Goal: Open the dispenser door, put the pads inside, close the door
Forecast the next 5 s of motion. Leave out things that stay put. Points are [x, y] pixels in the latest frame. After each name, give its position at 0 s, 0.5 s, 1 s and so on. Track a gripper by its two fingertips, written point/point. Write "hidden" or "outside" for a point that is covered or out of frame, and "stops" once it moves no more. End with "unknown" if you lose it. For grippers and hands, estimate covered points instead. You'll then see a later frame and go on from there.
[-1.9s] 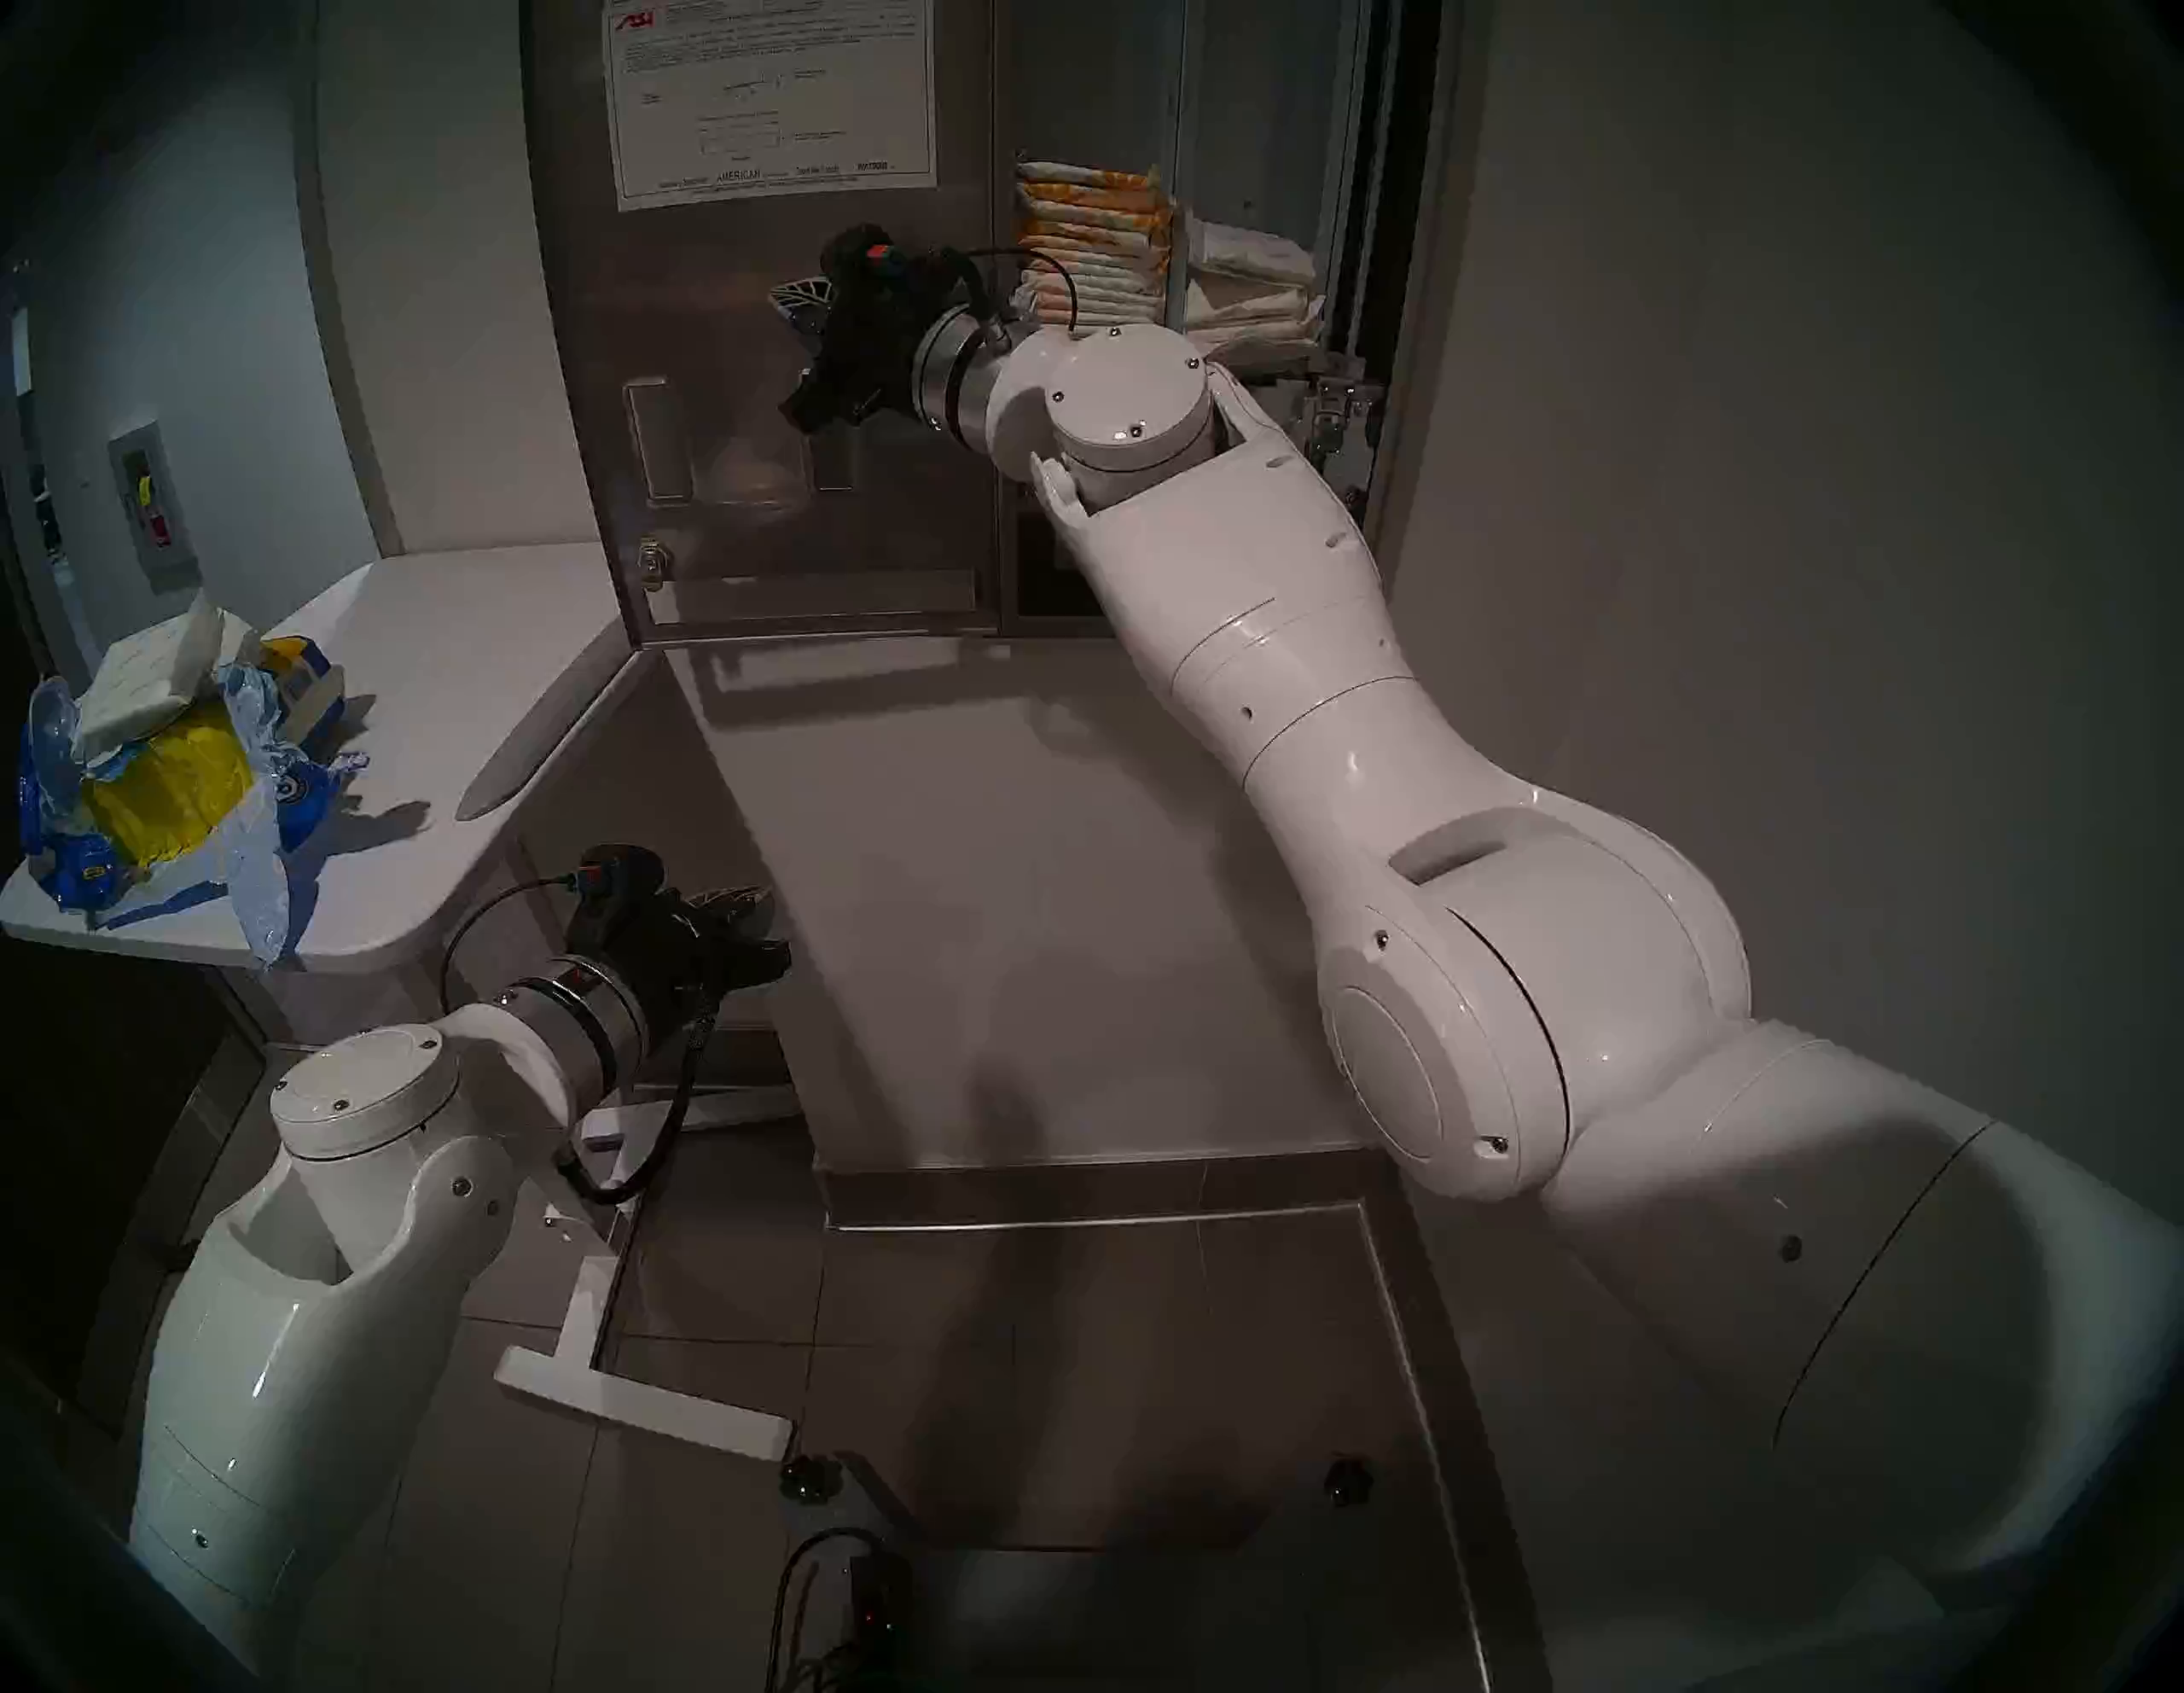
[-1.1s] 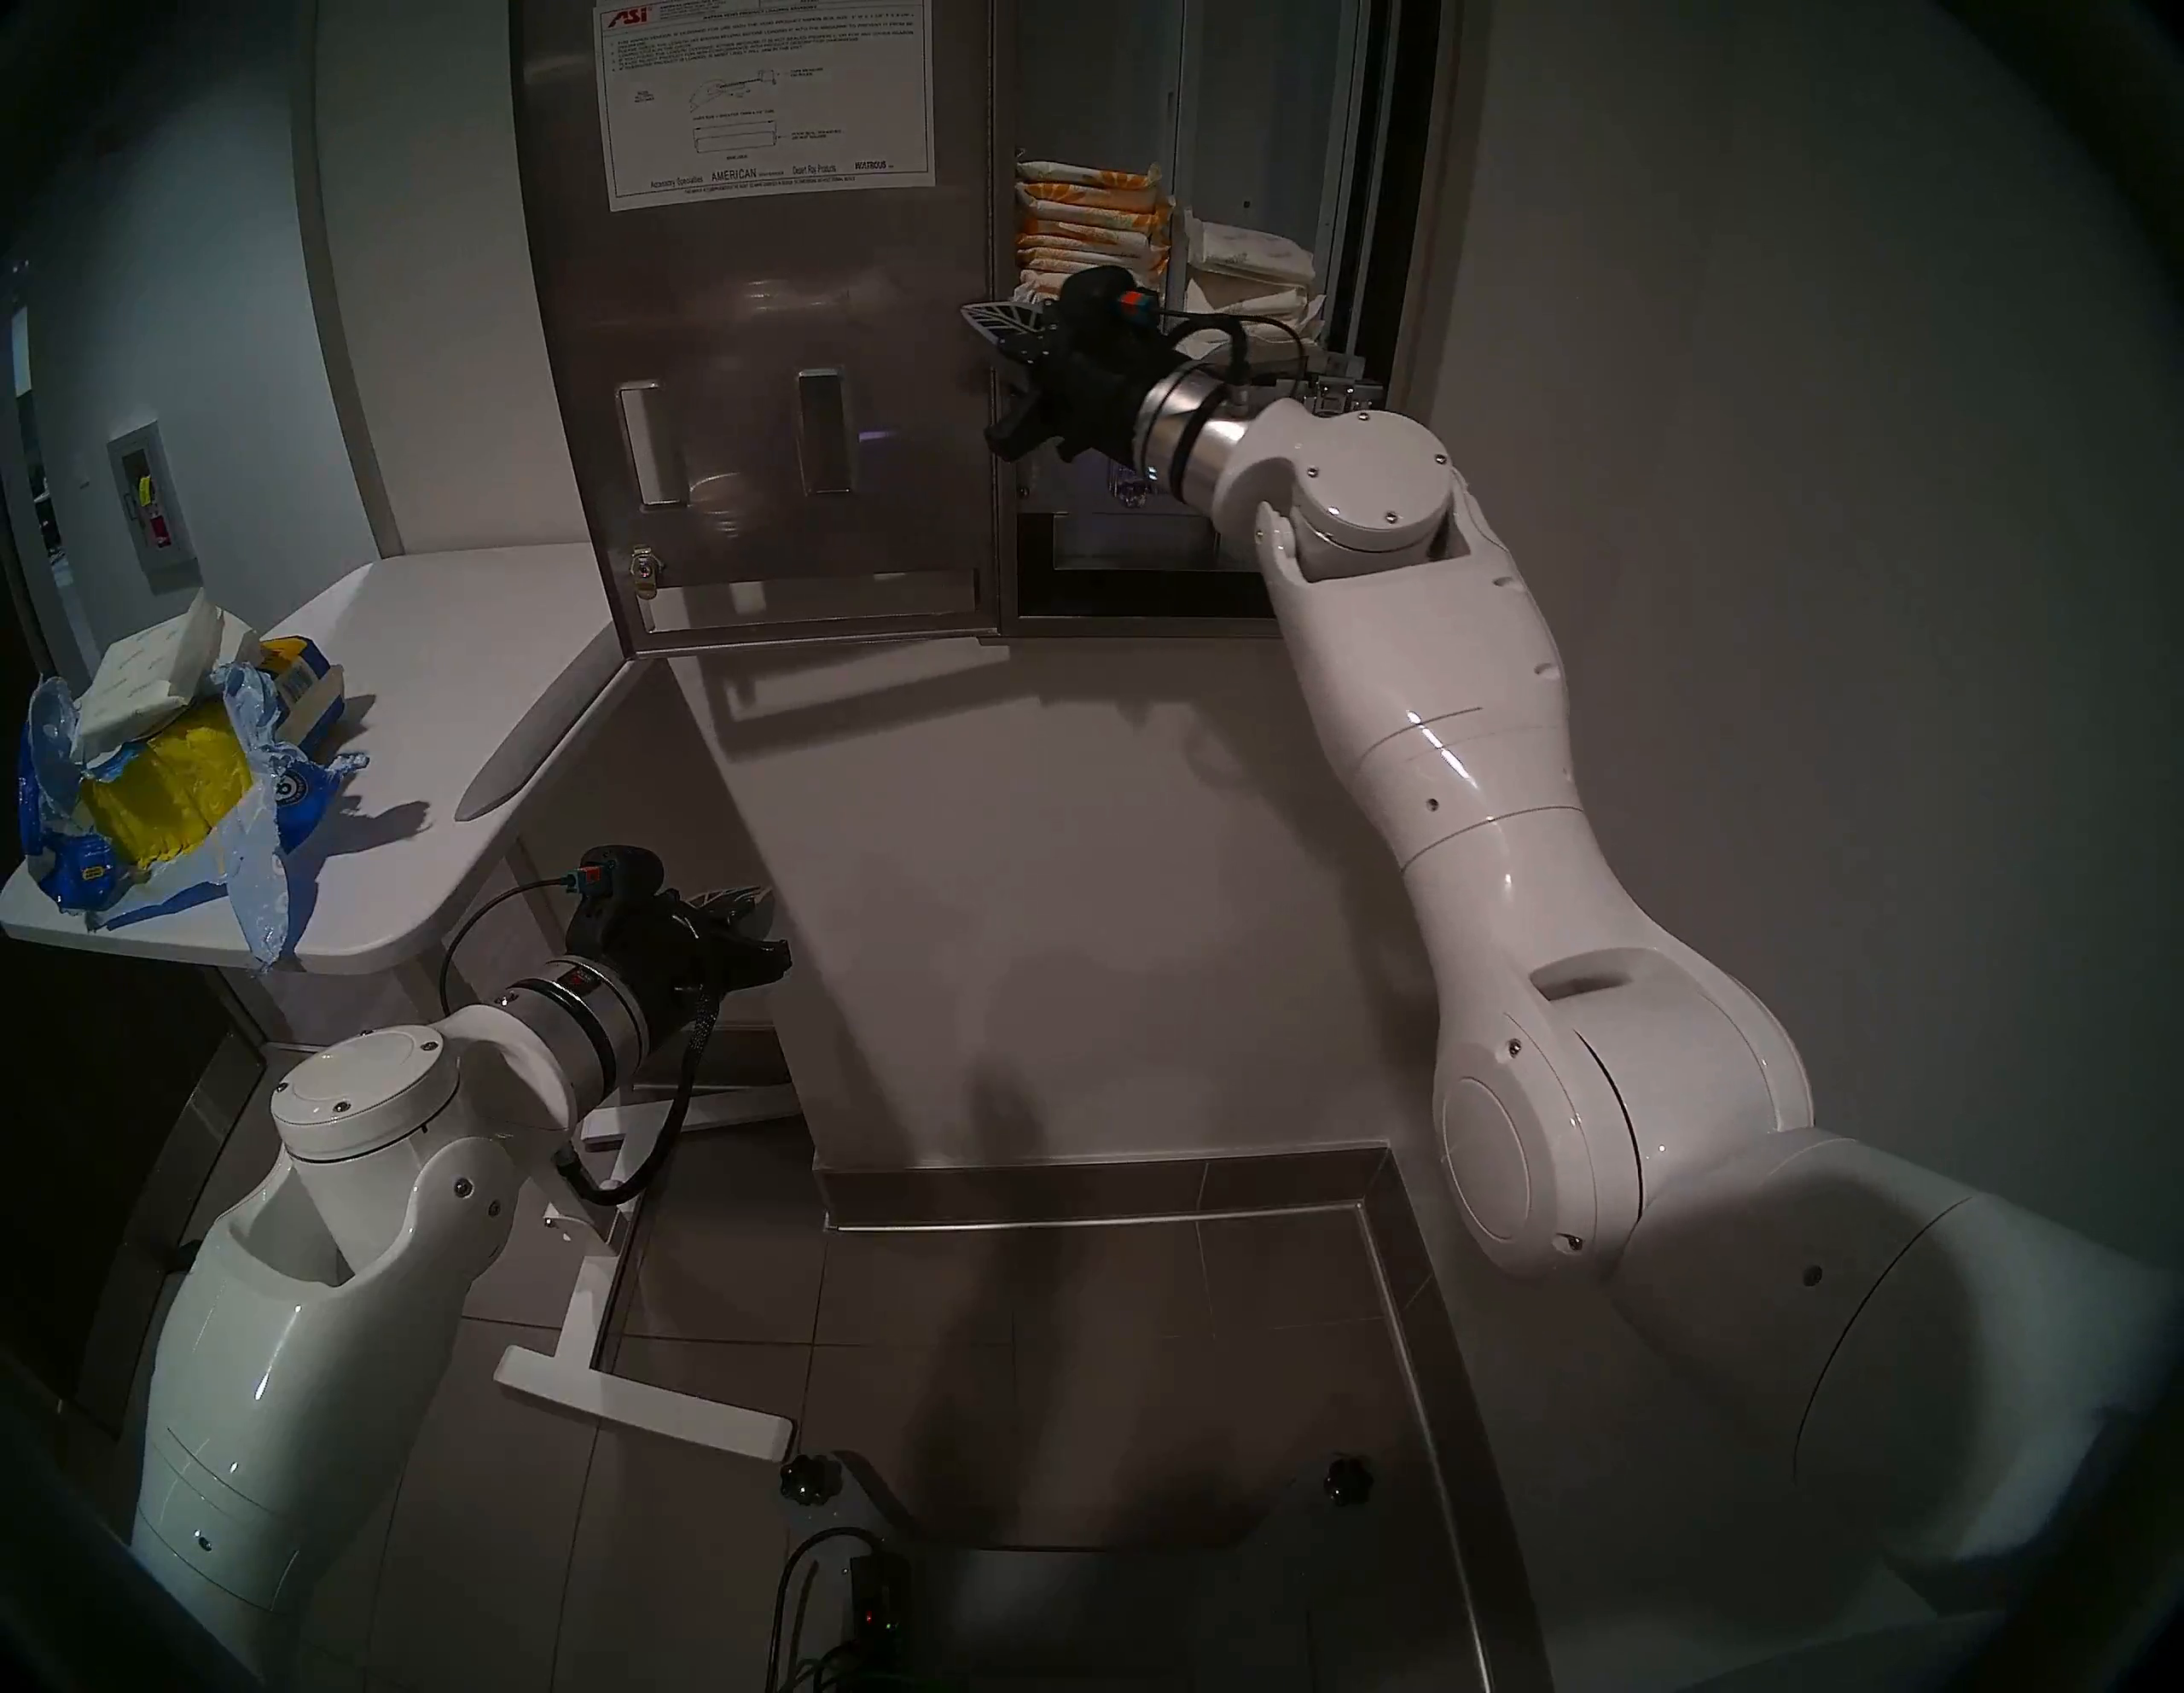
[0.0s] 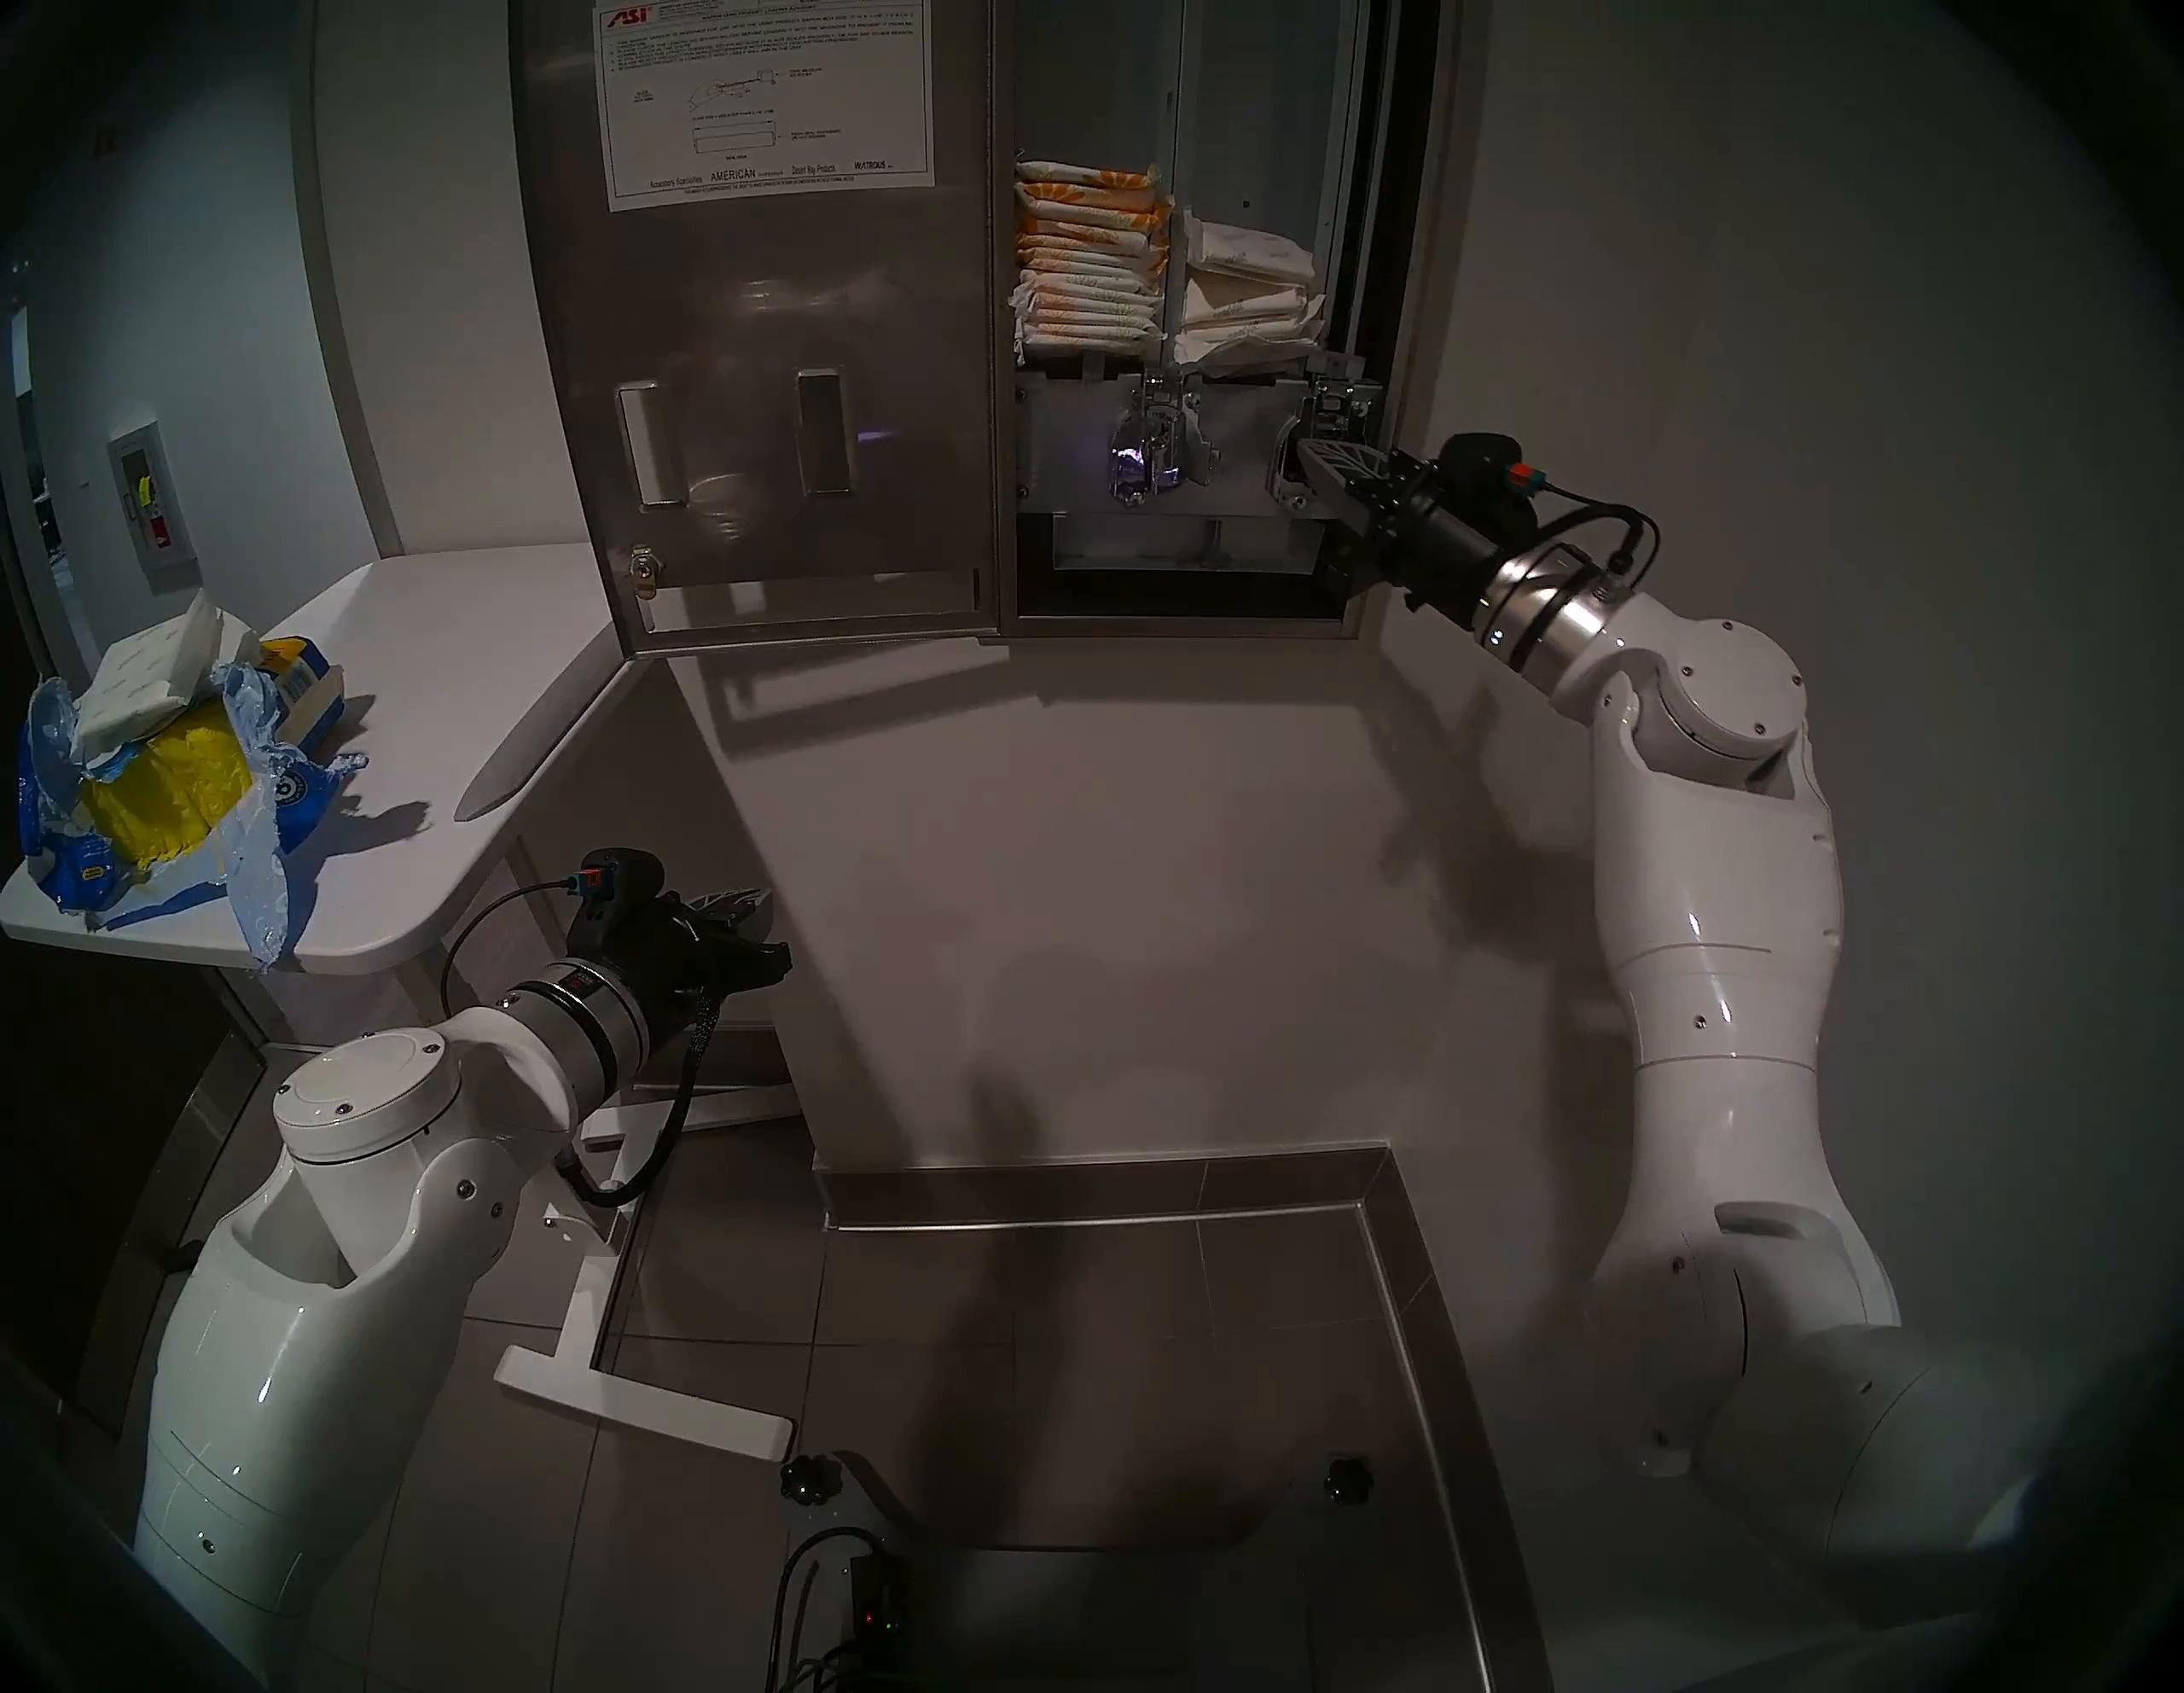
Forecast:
robot's left gripper: [718, 910]/[747, 911] [717, 909]/[746, 910] [717, 908]/[746, 909] [717, 907]/[746, 908] [716, 907]/[746, 908] [716, 907]/[745, 908] [697, 884]/[752, 887] [621, 721]/[731, 744] [467, 554]/[596, 619] [296, 507]/[416, 601] [143, 597]/[211, 681]
robot's right gripper: [1353, 474]/[1351, 475] [1406, 540]/[1404, 542] [1429, 605]/[1427, 606] [1463, 656]/[1461, 657] [1459, 696]/[1453, 698] [1491, 683]/[1400, 717] stops

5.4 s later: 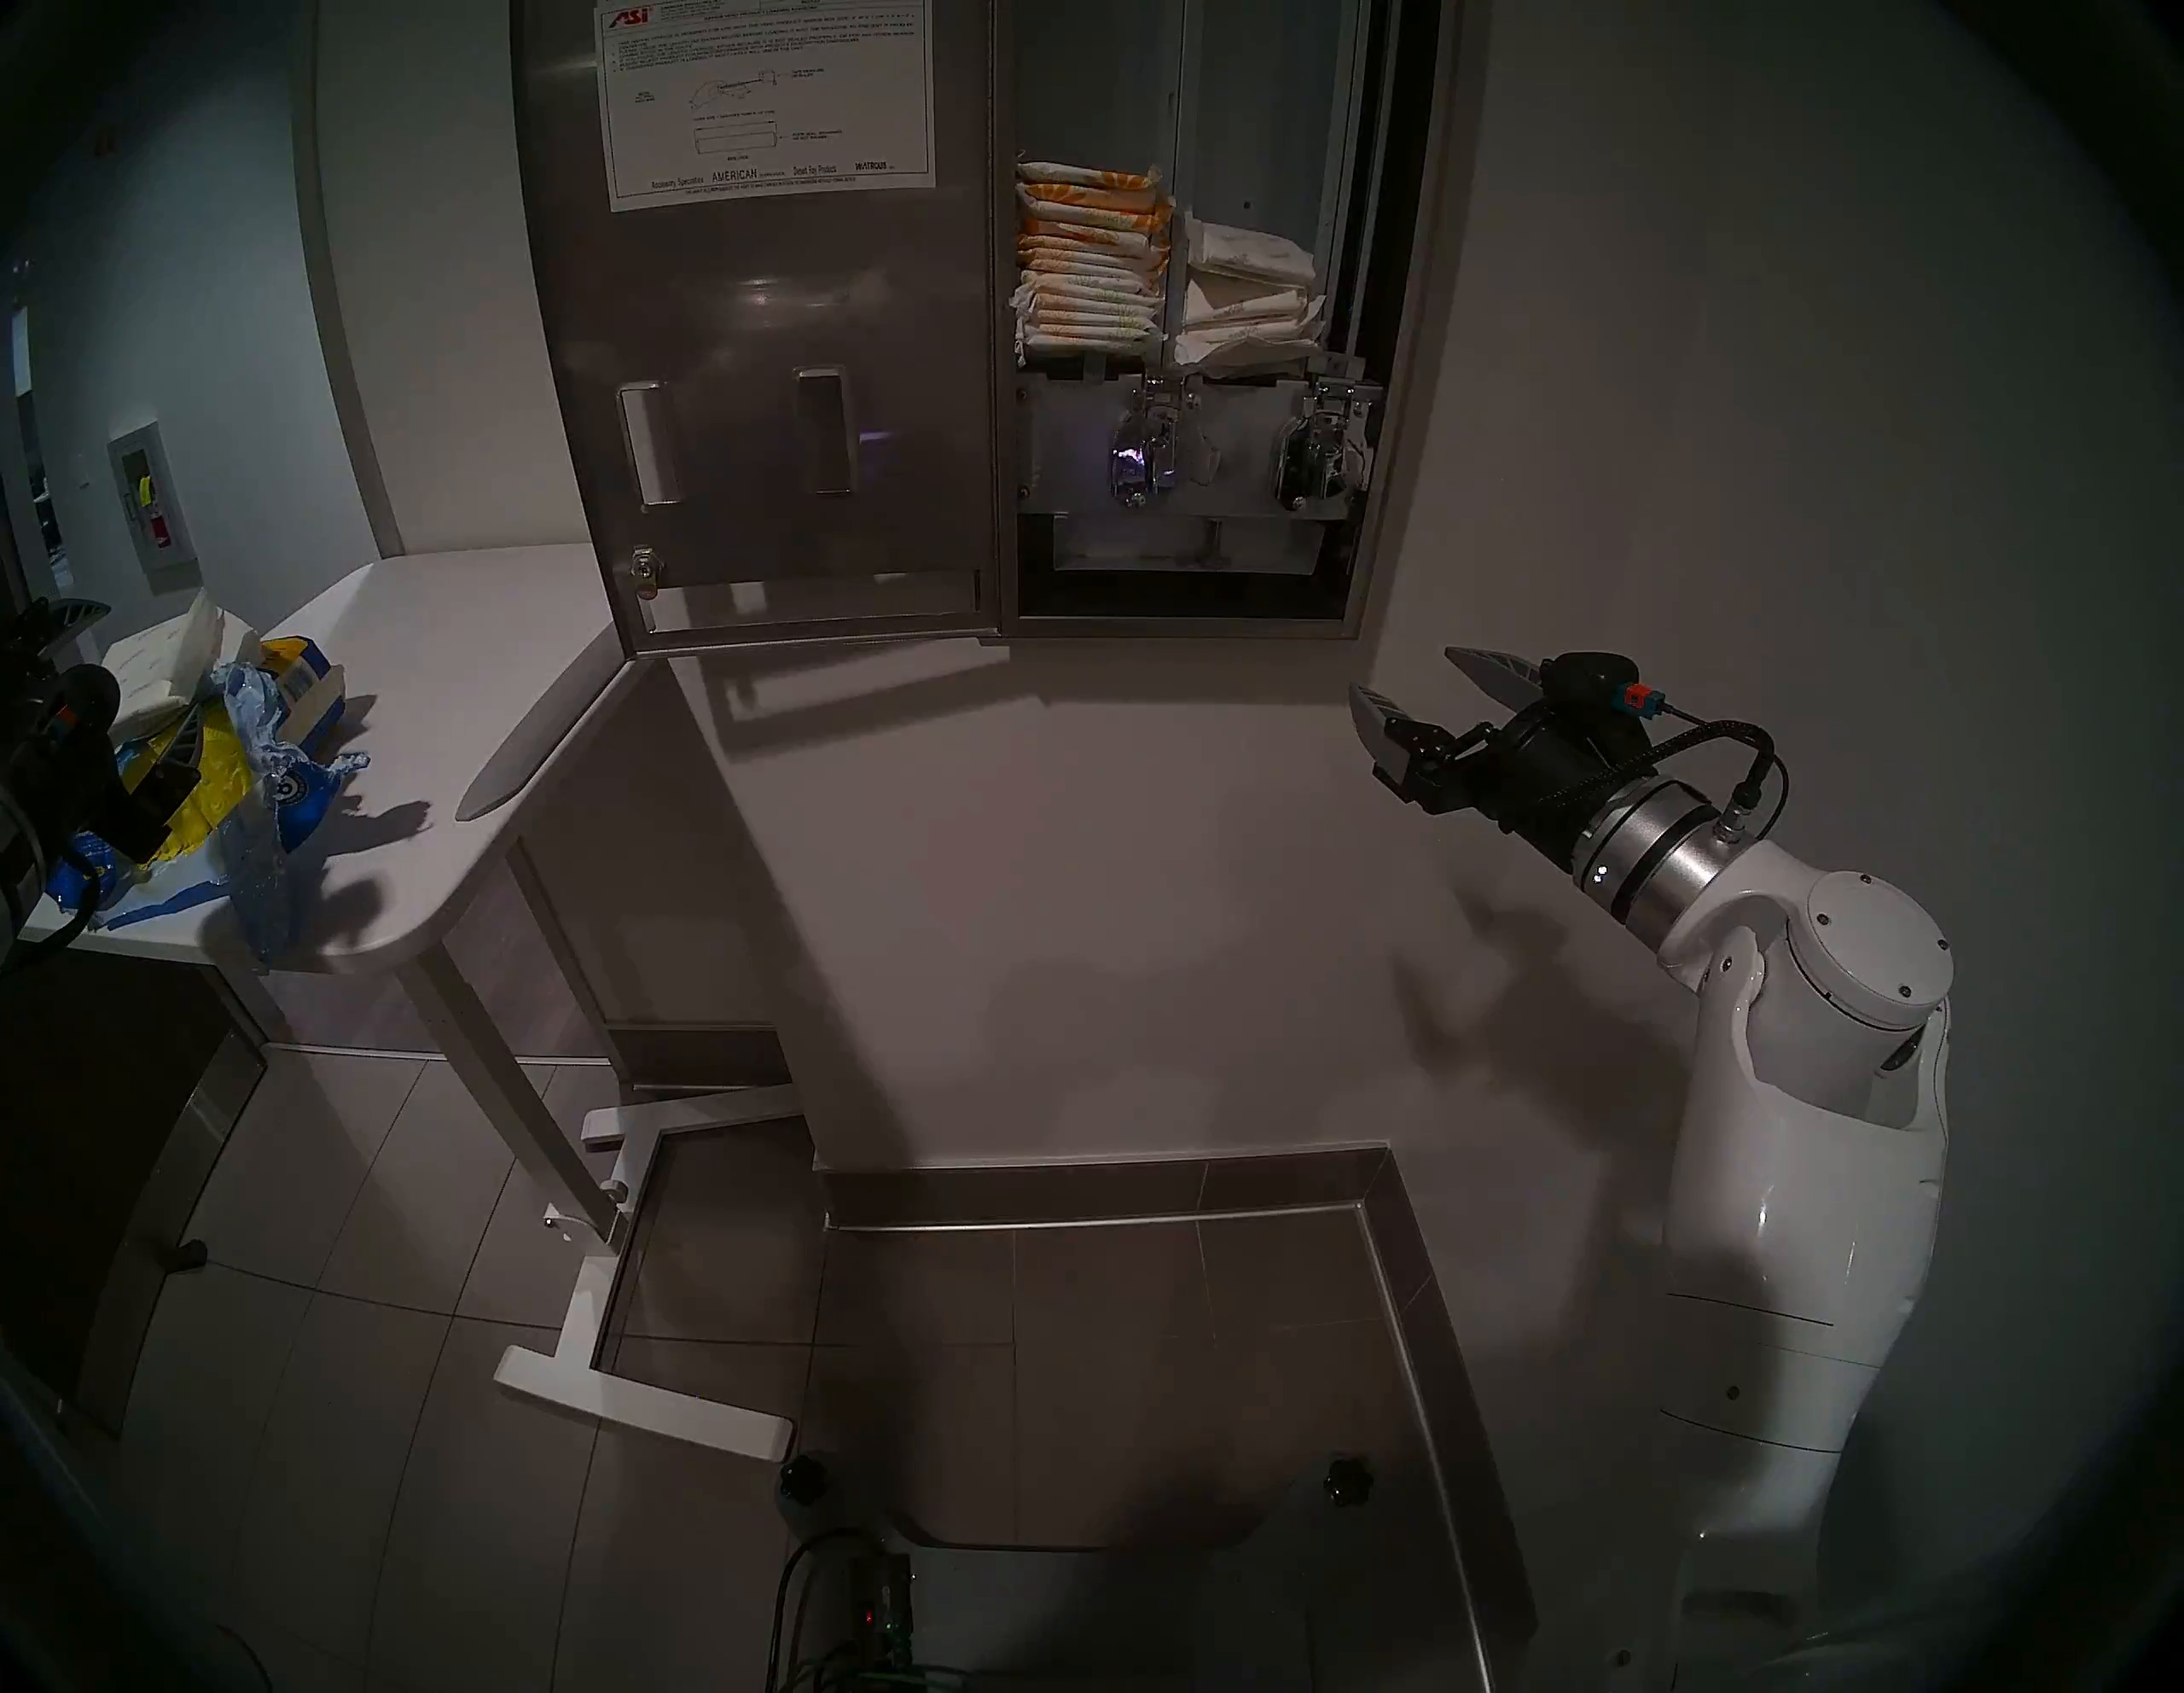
robot's left gripper: outside/[157, 740] outside/[118, 787] outside/[111, 742] outside/[112, 742] outside/[111, 798] outside/[120, 793] outside/[122, 788] outside/[129, 808] outside/[135, 791] outside/[141, 770] outside/[139, 764]

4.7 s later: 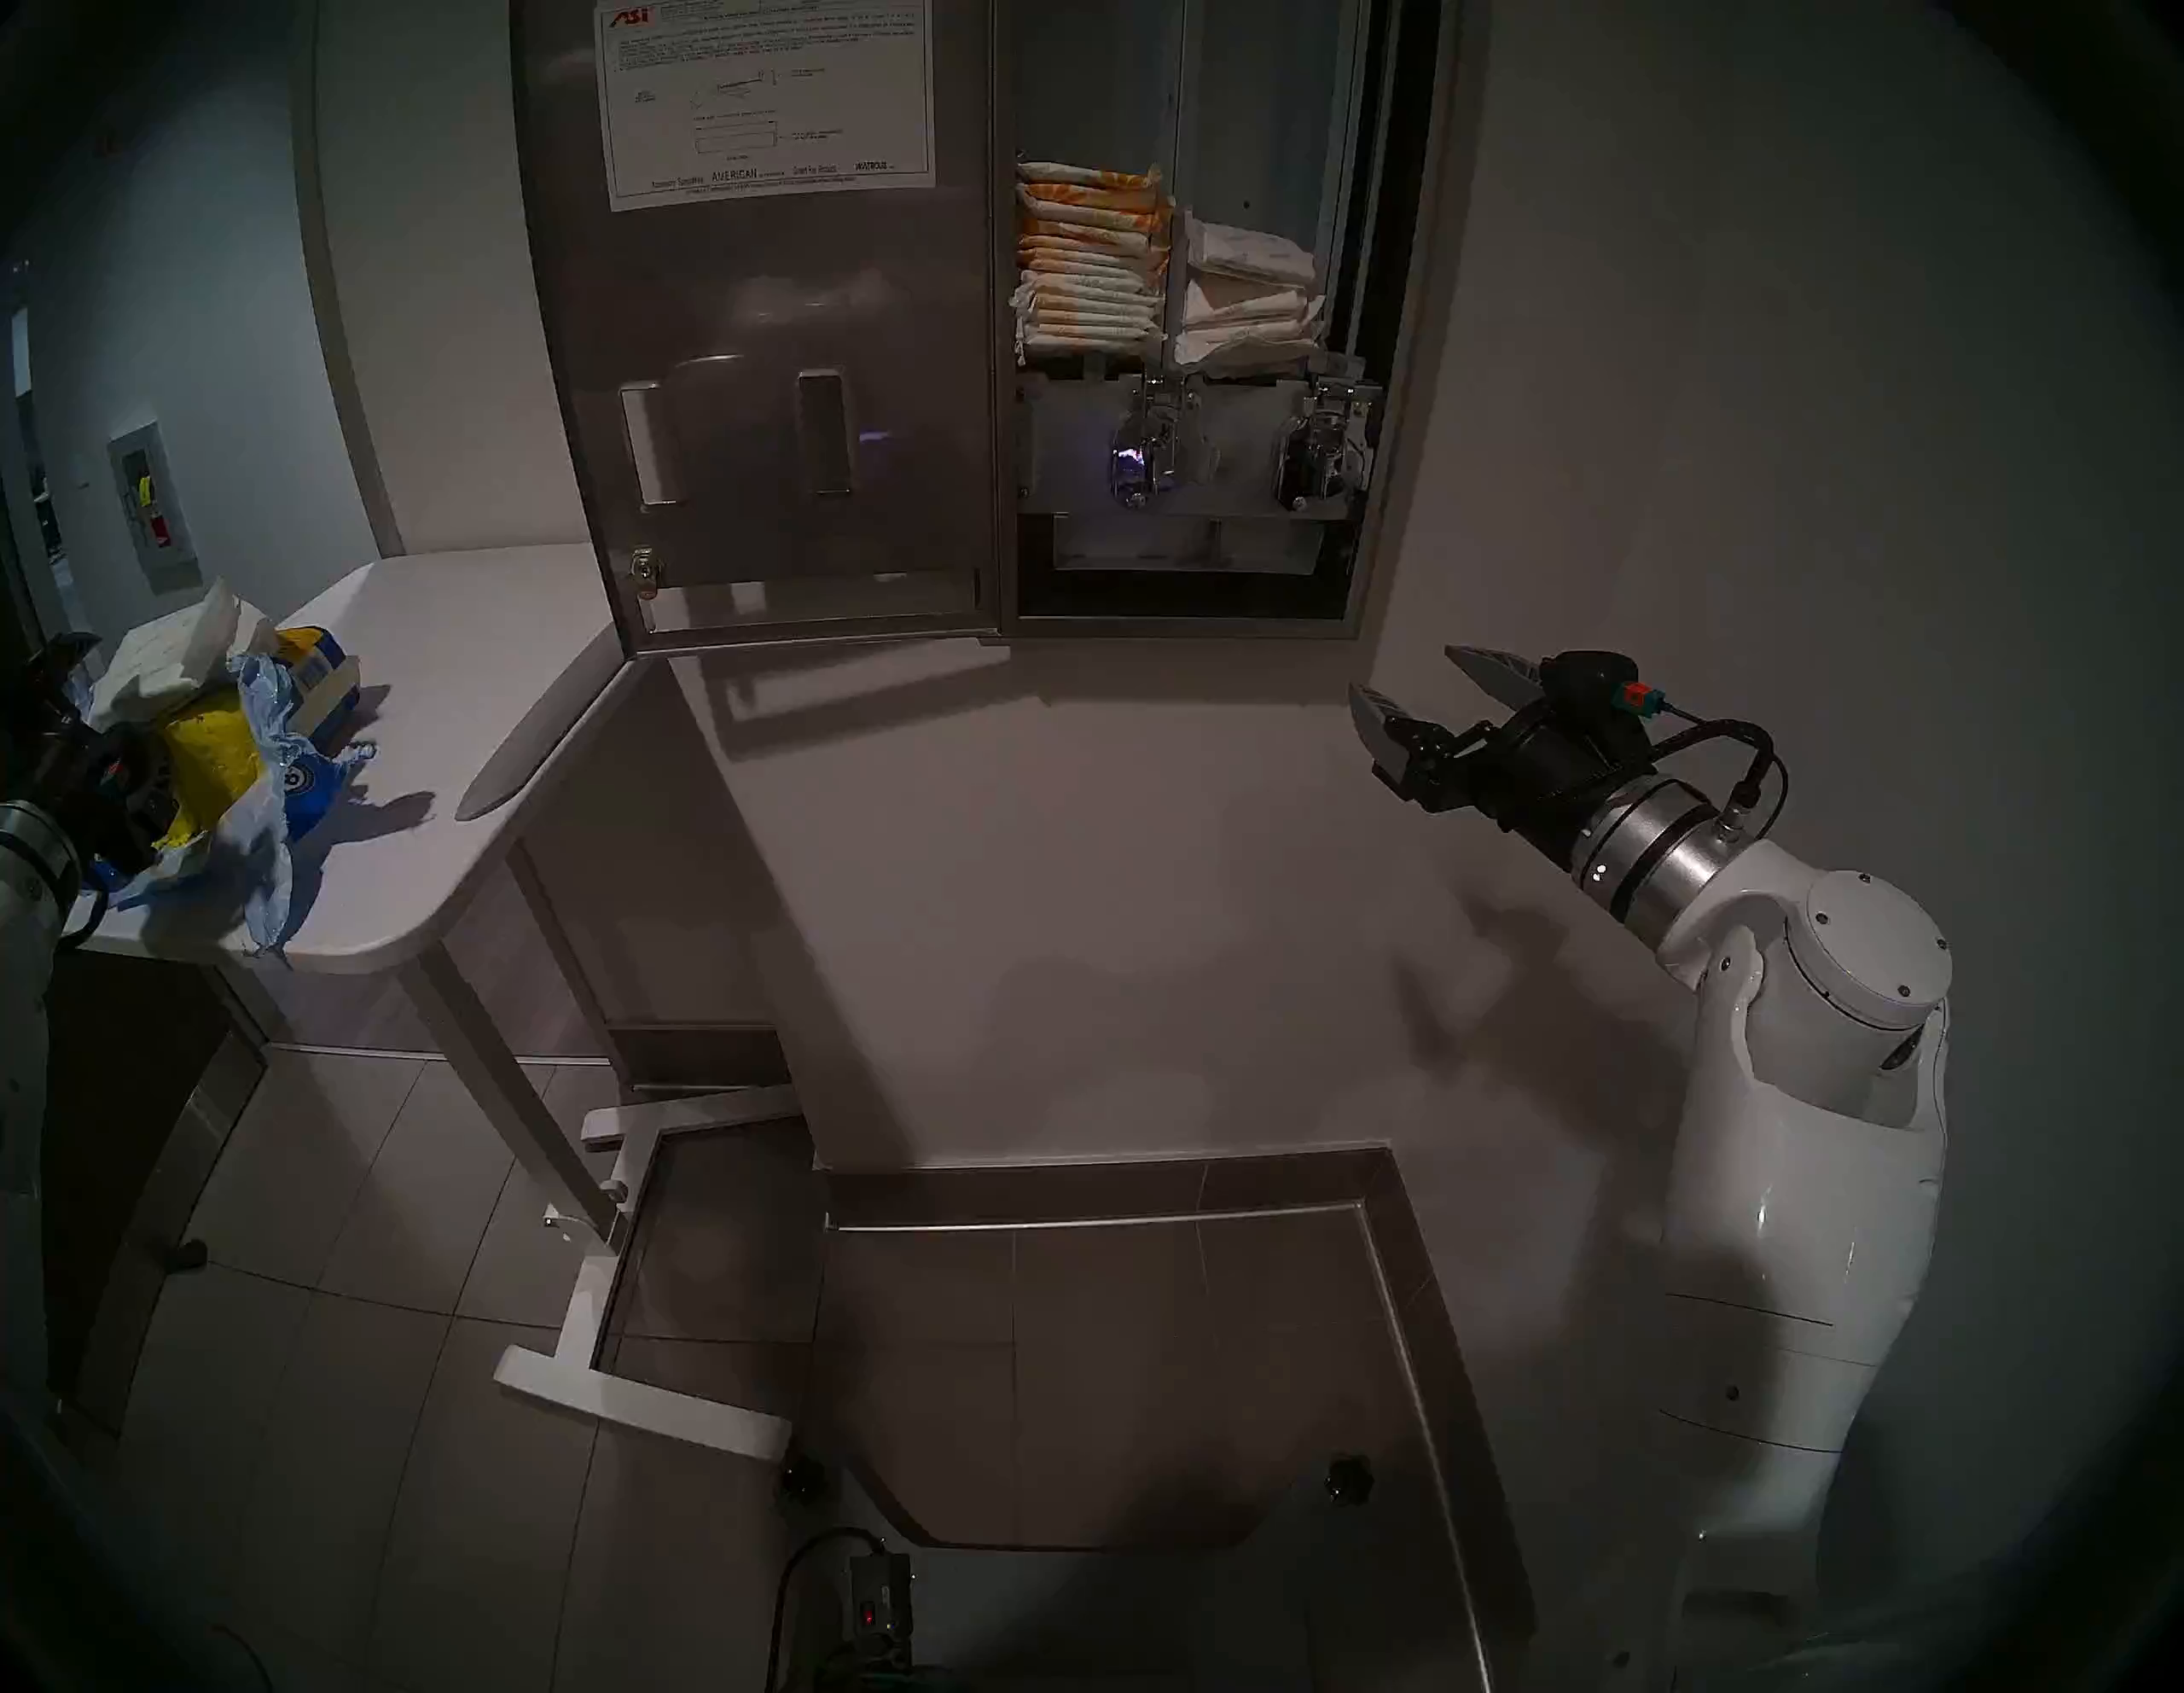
white wrapped pad: [167, 655] [167, 635] [174, 638] [188, 625] [205, 611] [205, 639] stops
robot's left gripper: outside/[141, 766] outside/[133, 761] [120, 725]/[128, 750] [131, 719]/[132, 722] [137, 696]/[138, 700] [129, 686]/[143, 721] [132, 652]/[176, 749] [152, 641]/[210, 740] [152, 609]/[204, 705] [146, 602]/[193, 696] [142, 601]/[185, 693]

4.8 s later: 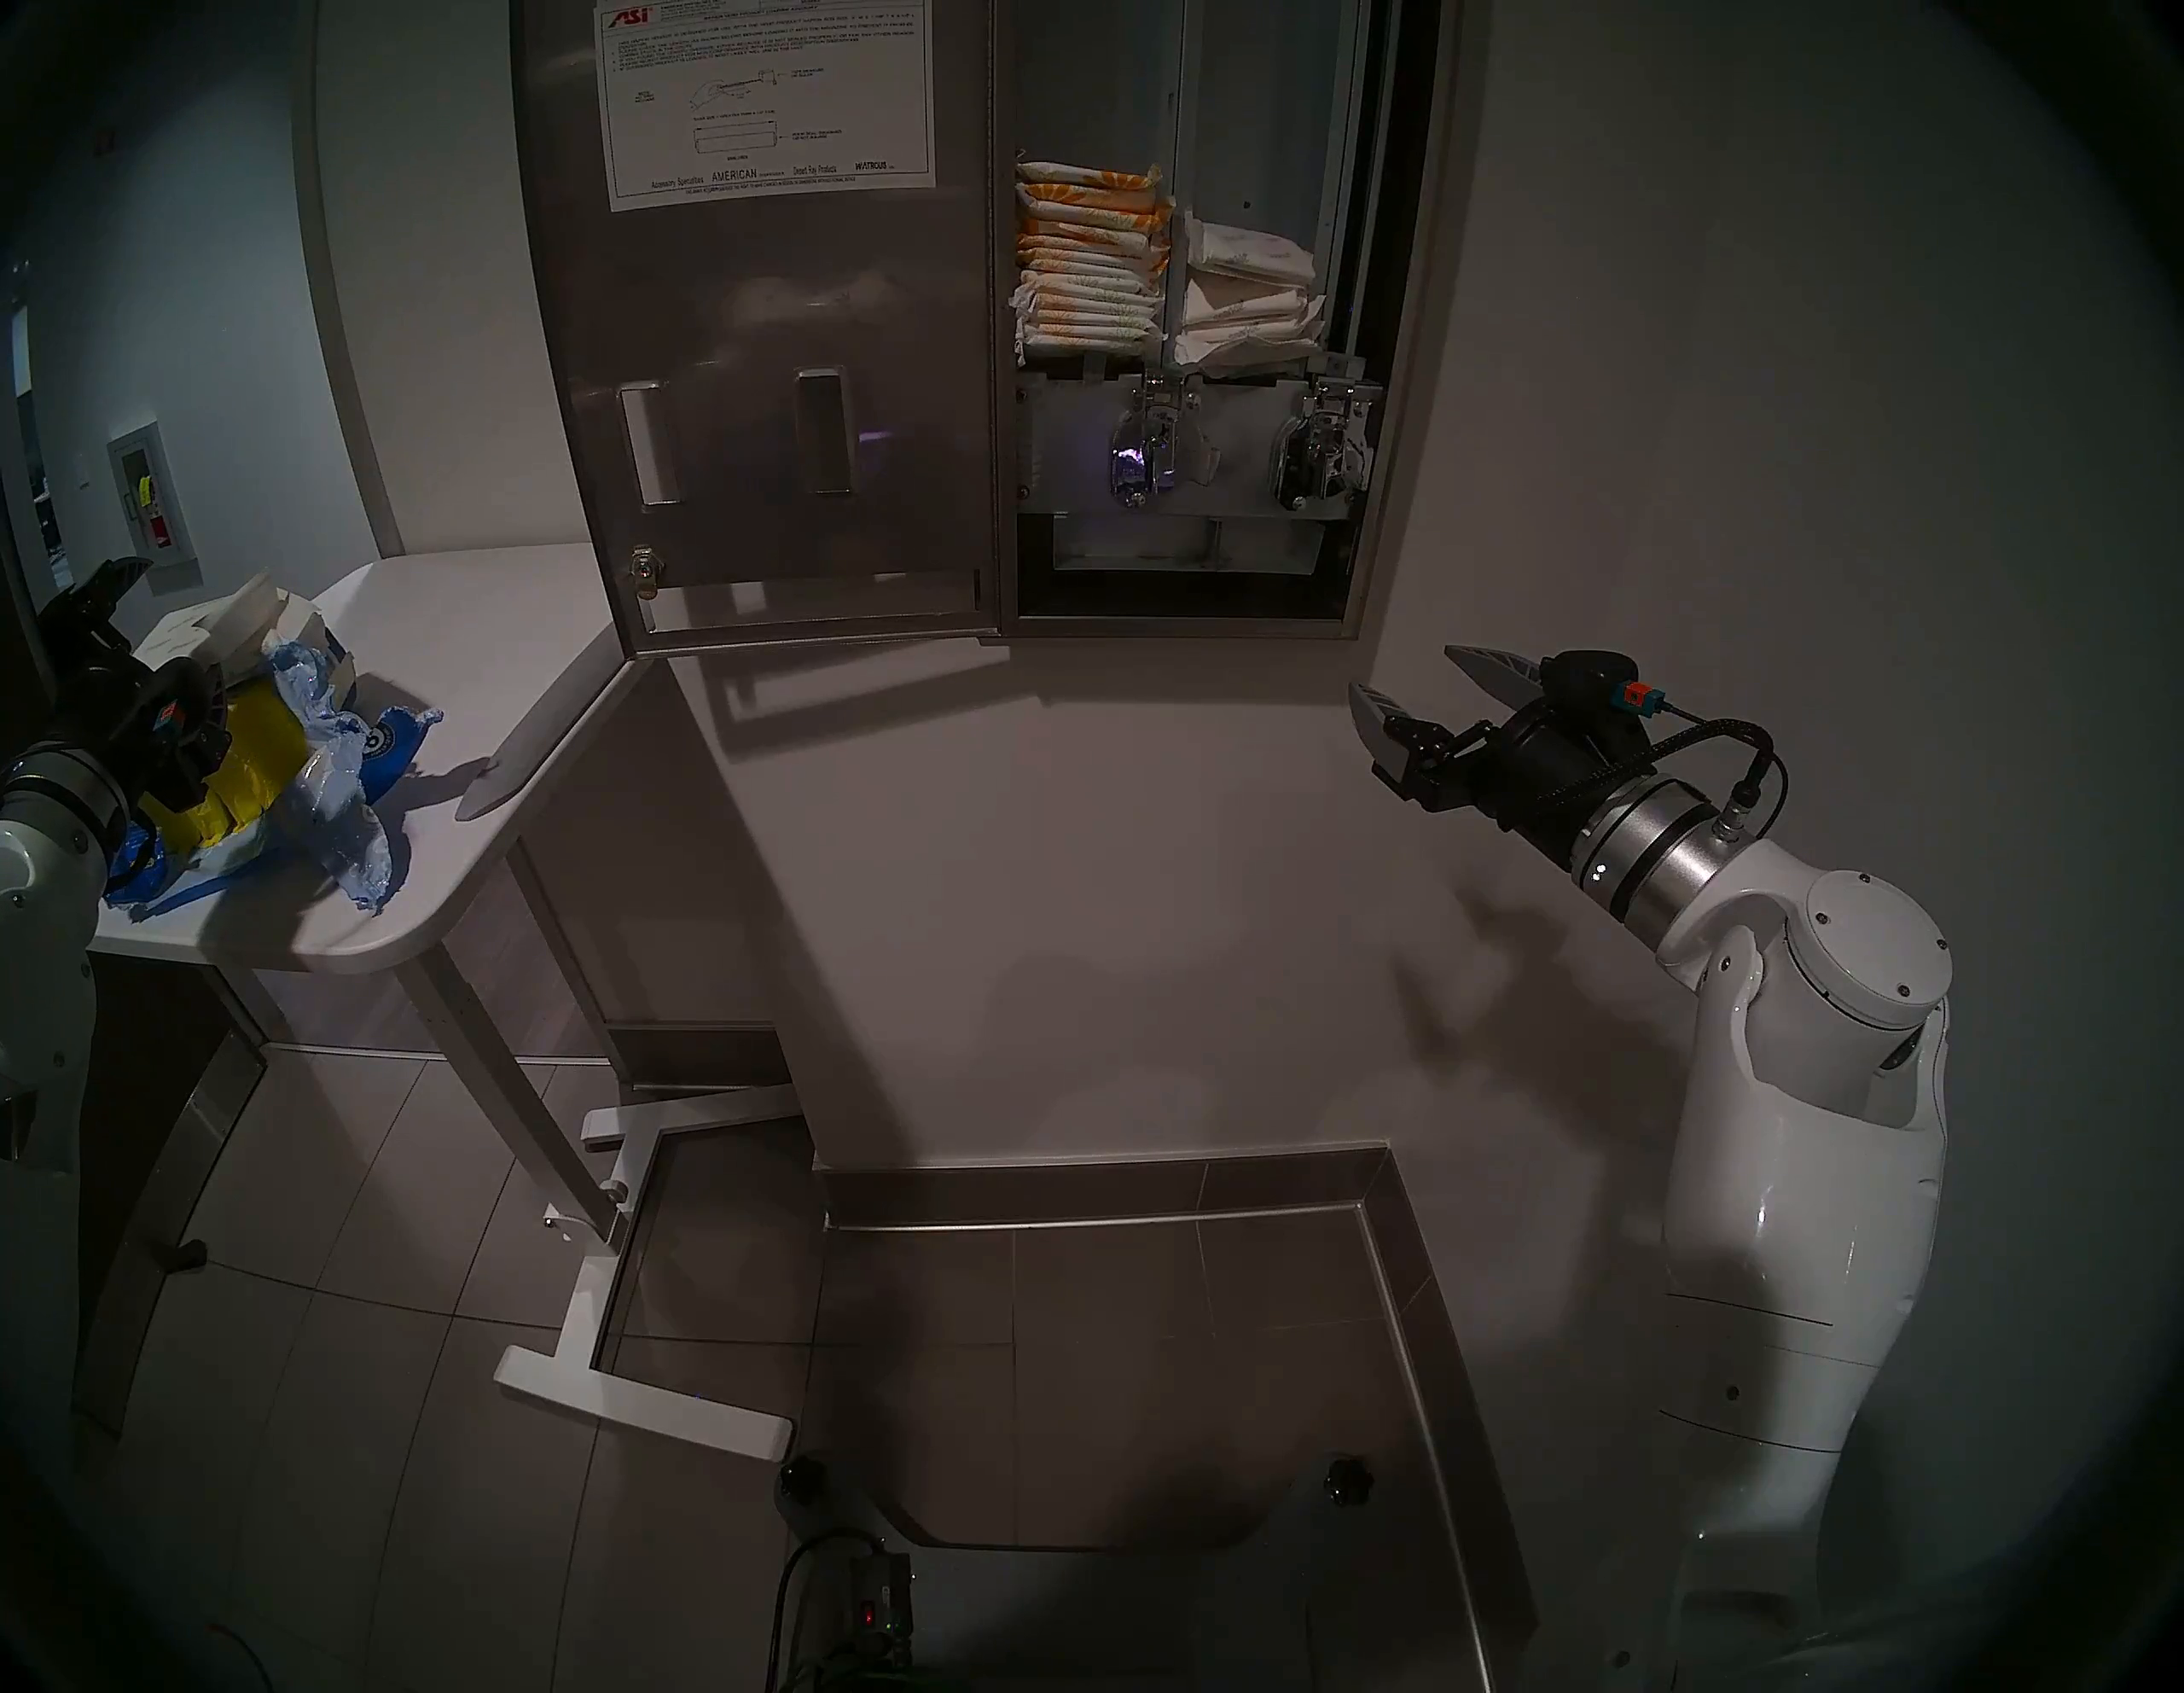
white wrapped pad: [208, 638] [208, 638] [208, 638] [212, 637] [217, 634] [225, 627] [269, 579] [377, 535] [513, 526] [630, 543] [721, 565]
robot's left gripper: [143, 601]/[185, 694] [144, 602]/[190, 695] [140, 611]/[186, 703] [137, 616]/[180, 708] [151, 654]/[158, 669] [161, 657]/[162, 661] [172, 630]/[174, 634] [265, 595]/[268, 599] [397, 596]/[402, 599] [489, 610]/[494, 614] [593, 637]/[598, 640]

